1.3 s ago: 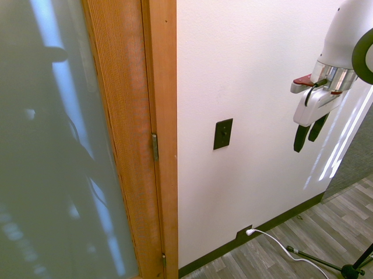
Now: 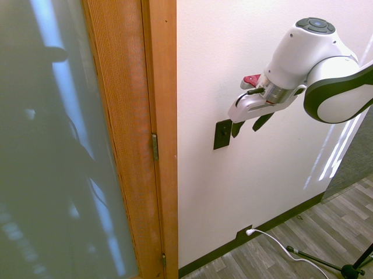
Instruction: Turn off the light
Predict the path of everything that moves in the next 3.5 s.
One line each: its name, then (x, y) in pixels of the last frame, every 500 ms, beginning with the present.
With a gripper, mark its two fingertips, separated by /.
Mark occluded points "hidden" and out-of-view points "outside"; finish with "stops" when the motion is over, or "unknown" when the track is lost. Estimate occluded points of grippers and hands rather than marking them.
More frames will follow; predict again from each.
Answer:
robot gripper: (234, 137)/(255, 130) (227, 136)/(244, 130) (221, 134)/(234, 130) (220, 133)/(227, 131) (222, 133)/(225, 131) (223, 135)/(225, 134) (236, 135)/(239, 134) (254, 134)/(256, 133)

